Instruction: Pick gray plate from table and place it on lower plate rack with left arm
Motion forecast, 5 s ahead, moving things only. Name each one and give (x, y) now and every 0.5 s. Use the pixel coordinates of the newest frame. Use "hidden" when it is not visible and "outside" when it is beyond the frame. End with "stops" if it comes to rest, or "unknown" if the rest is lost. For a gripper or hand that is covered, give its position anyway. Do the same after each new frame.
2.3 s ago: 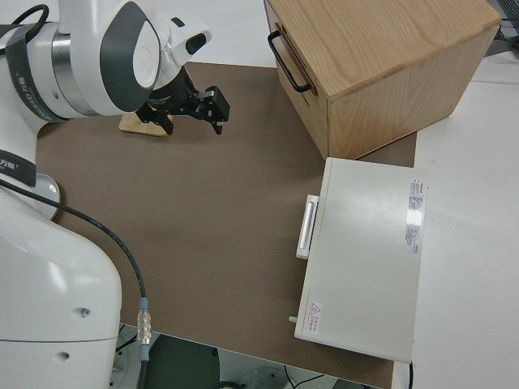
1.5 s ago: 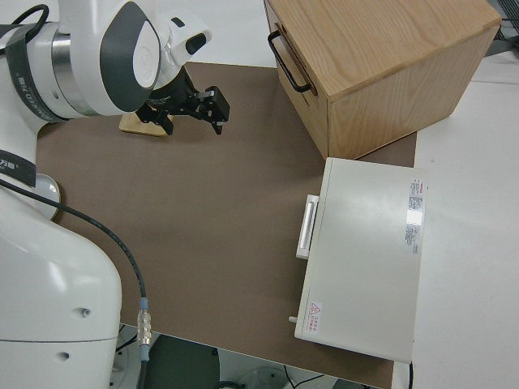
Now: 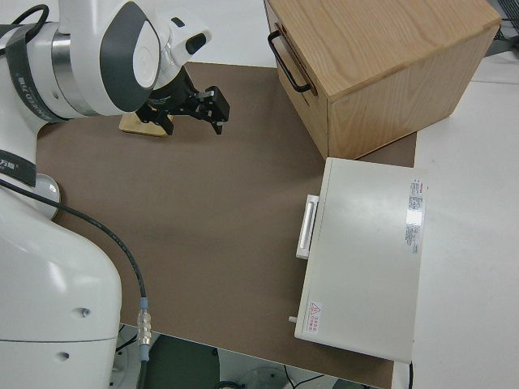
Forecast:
gray plate: (34, 200) (34, 200) (34, 200) (34, 200) (34, 200) (34, 200) (33, 201) (32, 200) (33, 197) (27, 190) (23, 186)

